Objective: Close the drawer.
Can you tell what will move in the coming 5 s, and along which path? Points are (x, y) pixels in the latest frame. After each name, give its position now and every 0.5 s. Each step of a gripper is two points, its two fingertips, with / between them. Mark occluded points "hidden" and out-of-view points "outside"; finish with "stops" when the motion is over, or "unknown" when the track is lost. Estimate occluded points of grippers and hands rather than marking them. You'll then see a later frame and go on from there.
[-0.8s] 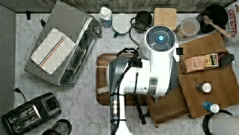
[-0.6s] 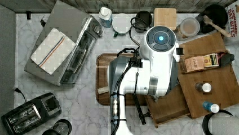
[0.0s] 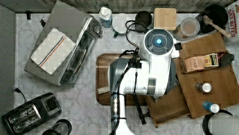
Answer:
wooden drawer with black handle: (165, 88) (165, 88) (165, 88) (165, 88) (165, 88) (166, 88) (168, 87) (171, 86) (177, 84) (184, 82) (192, 79)
gray bag of chips: (161, 84) (161, 84) (161, 84) (161, 84) (161, 84) (161, 83) (164, 83) (166, 82) (171, 80) hidden hidden
gripper: (149, 62)/(145, 60) (142, 65)/(139, 63) (122, 67)/(119, 66) (117, 80)/(114, 80) (123, 84)/(120, 85) (127, 93)/(124, 94) (132, 100)/(129, 101) (138, 97)/(136, 98) (143, 95)/(140, 96) (153, 94)/(150, 95) (165, 88)/(163, 90)

